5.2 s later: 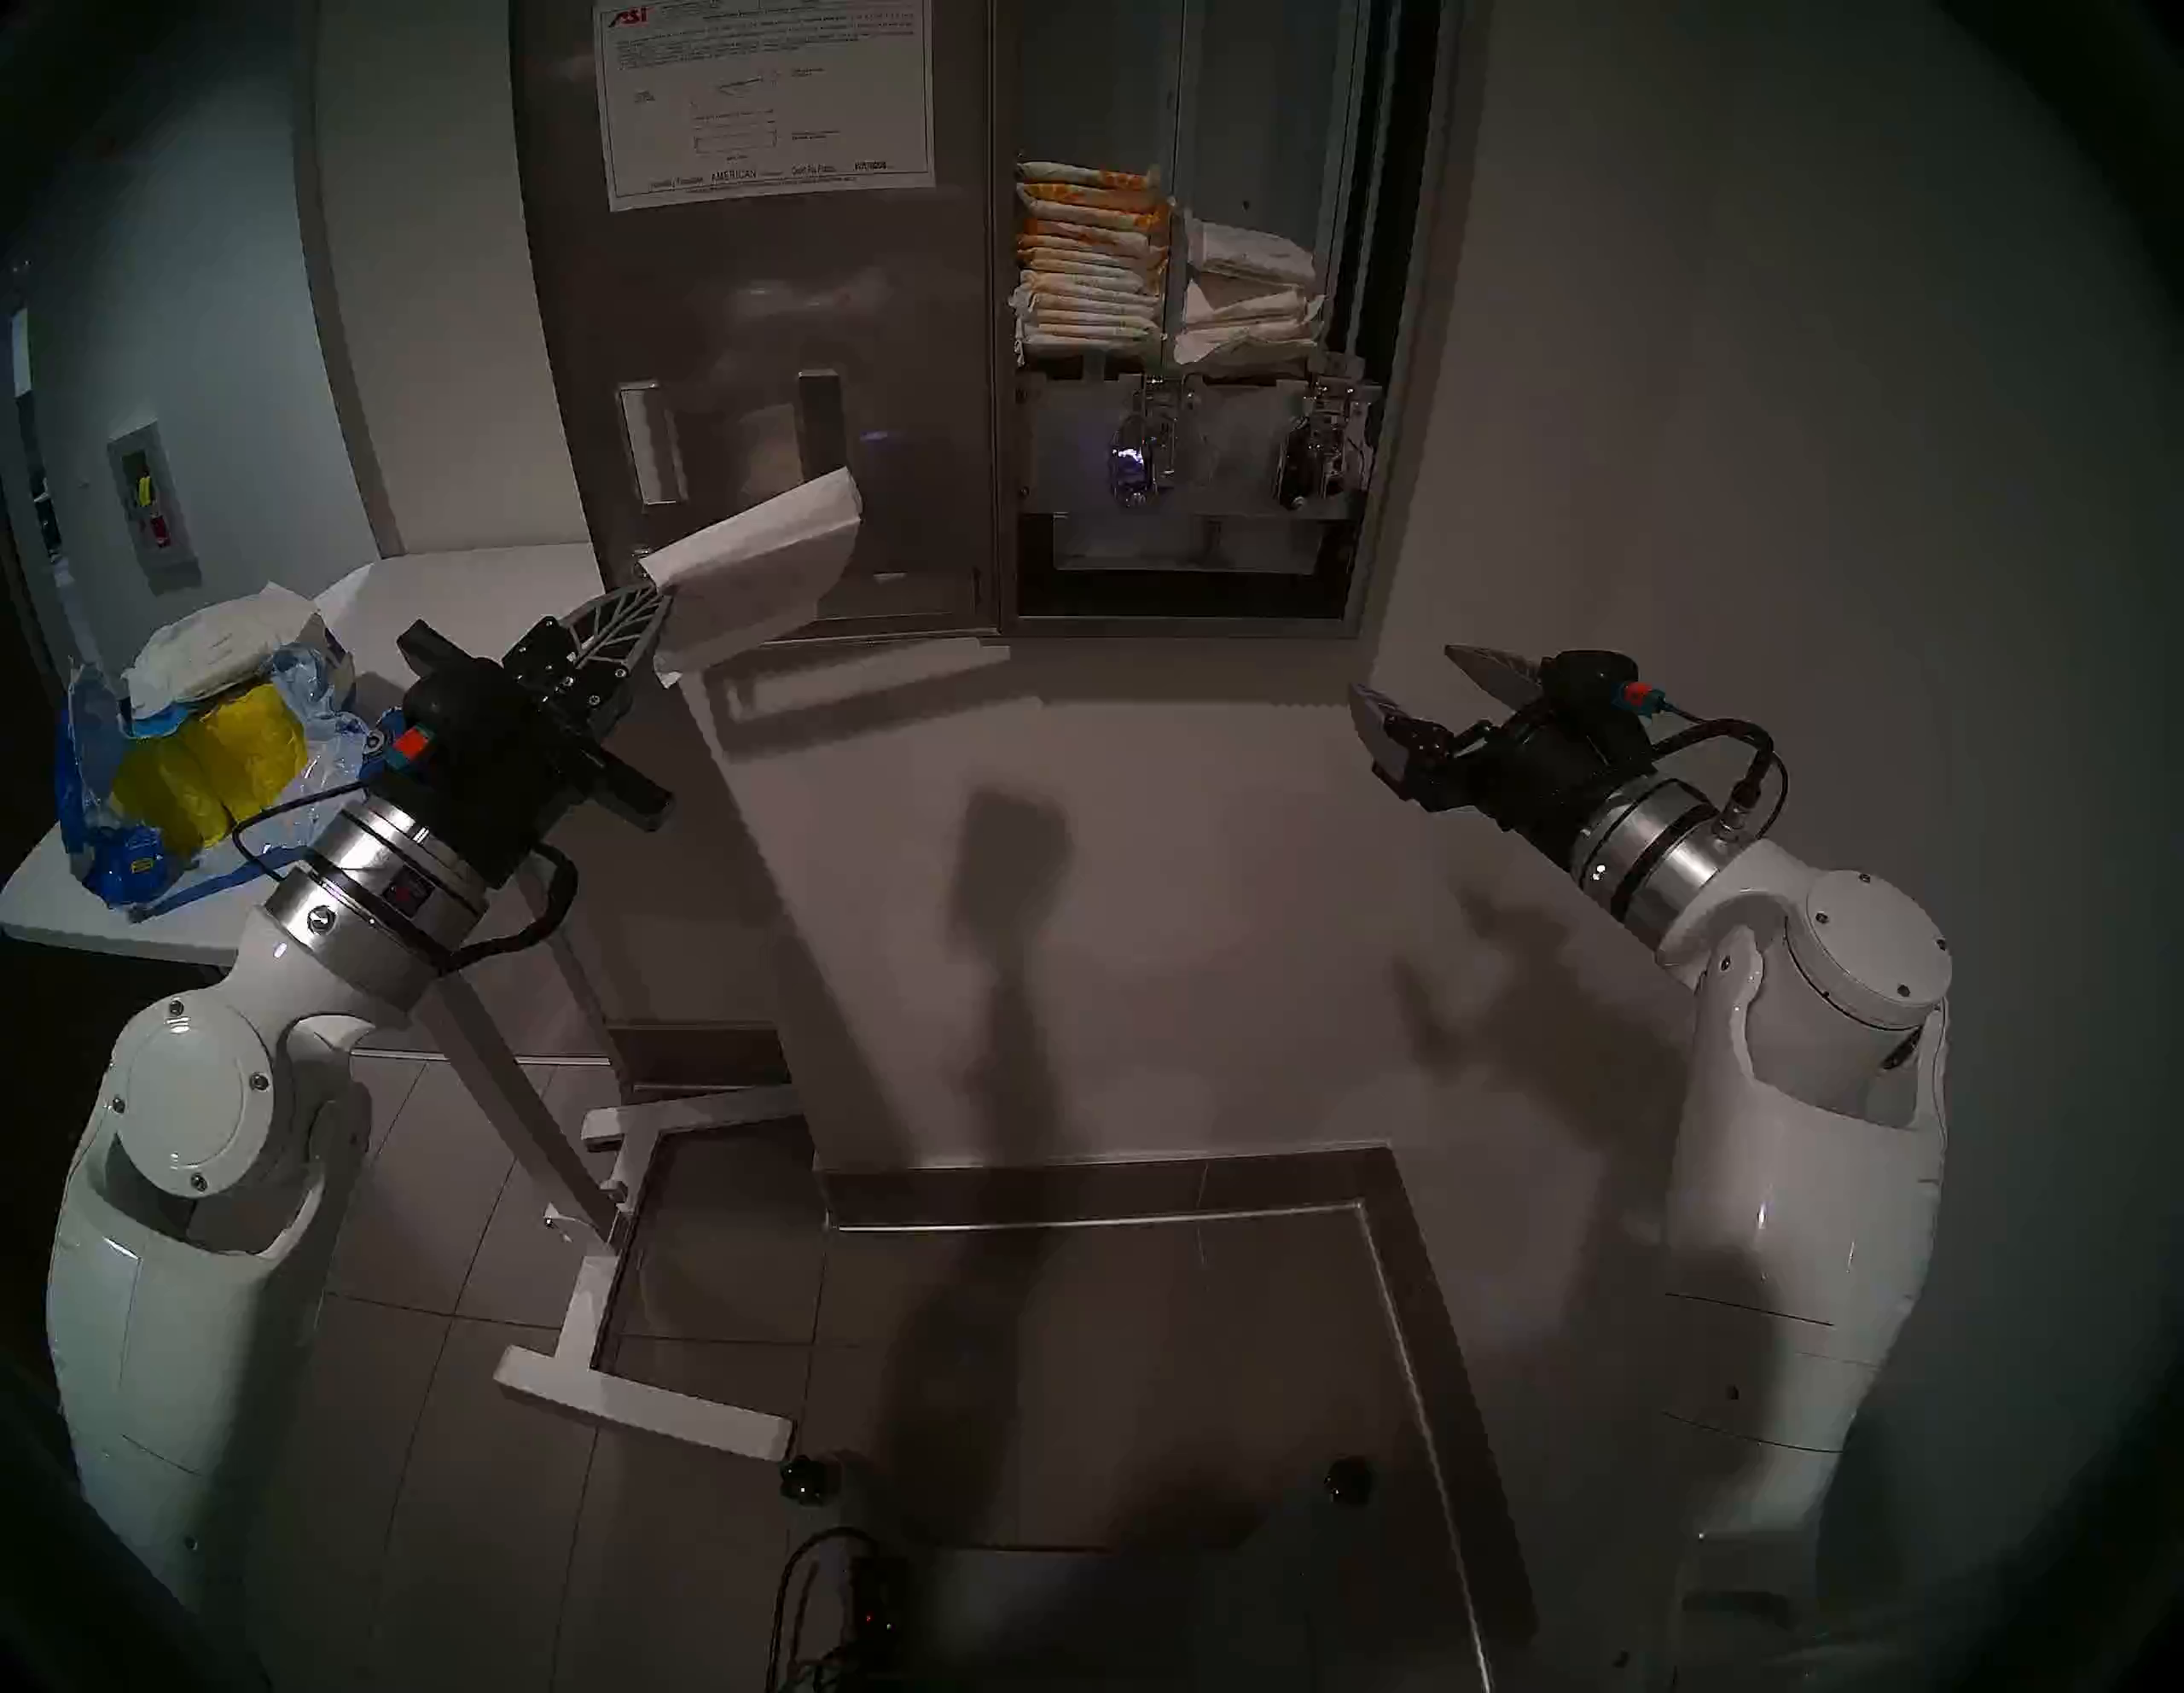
white wrapped pad: [754, 573] [813, 598] [861, 630] [910, 650] [964, 657] [996, 652] [980, 629] [977, 626] [980, 628] [982, 631] [1013, 625]
robot's left gripper: [613, 634]/[618, 638] [650, 639]/[654, 642] [681, 663]/[684, 666] [723, 699]/[726, 701] [778, 684]/[781, 687] [799, 665]/[801, 667] [792, 642]/[794, 644] [791, 640]/[794, 643] [793, 643]/[796, 646] [796, 645]/[798, 648] [826, 654]/[828, 657]
robot's right gripper: [1491, 681]/[1400, 715] [1491, 681]/[1400, 715] [1491, 681]/[1400, 715] [1491, 681]/[1400, 715] [1491, 681]/[1400, 715] [1491, 681]/[1400, 715] [1491, 681]/[1400, 715] [1461, 650]/[1375, 690] [1350, 609]/[1281, 667] [1286, 610]/[1234, 682] [1259, 595]/[1210, 668]

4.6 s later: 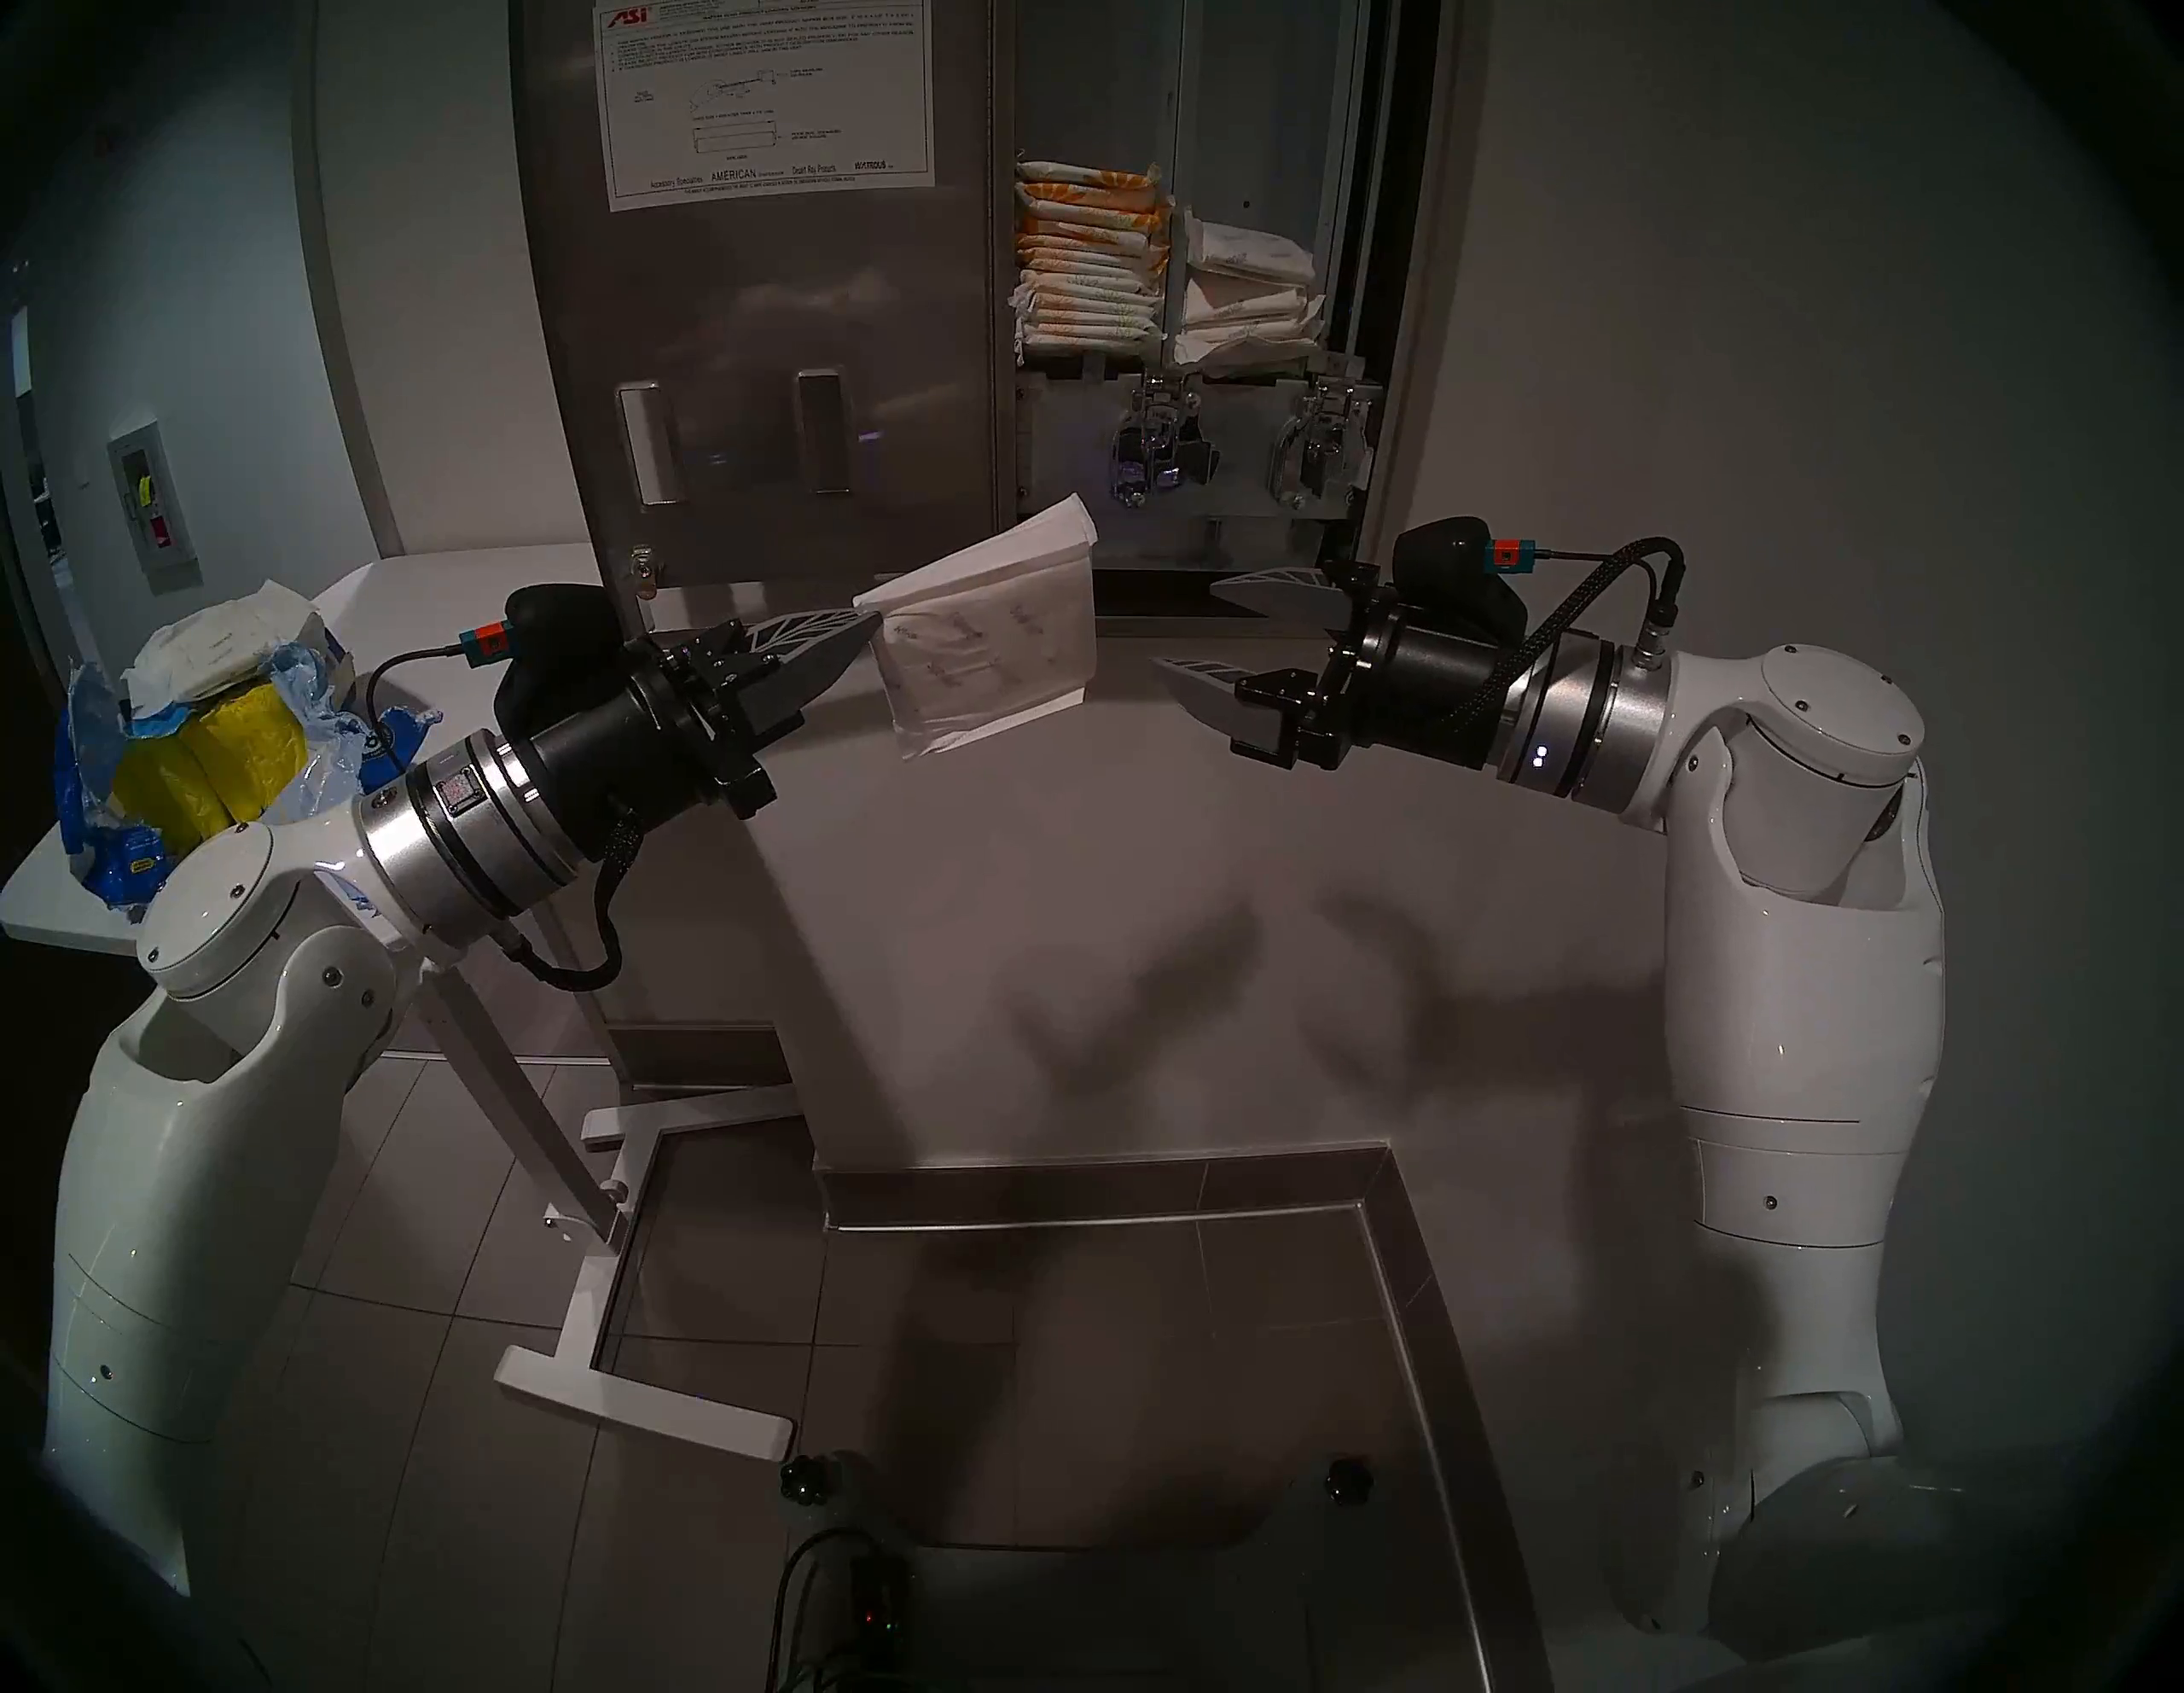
white wrapped pad: [983, 631] [1021, 623] [1058, 614] [1092, 607] [1107, 601] [1125, 591] [1154, 562] [1207, 502] [1230, 428] [1240, 363] [1231, 338]
robot's left gripper: [799, 648]/[802, 650] [839, 657]/[841, 659] [886, 641]/[888, 643] [903, 615]/[906, 617] [942, 617]/[945, 619] [934, 599]/[958, 619] [884, 580]/[952, 628] [873, 644]/[949, 682] [853, 721]/[940, 756] [830, 796]/[925, 827] [823, 842]/[919, 873]
robot's right gripper: [1281, 606]/[1230, 679] [1248, 590]/[1200, 664] [1216, 586]/[1170, 660] [1212, 592]/[1166, 660] [1214, 626]/[1213, 628] [1231, 626]/[1230, 628] [1255, 598]/[1254, 600] [1314, 542]/[1312, 544] [1354, 473]/[1352, 476] [1372, 404]/[1369, 407] [1370, 380]/[1368, 384]

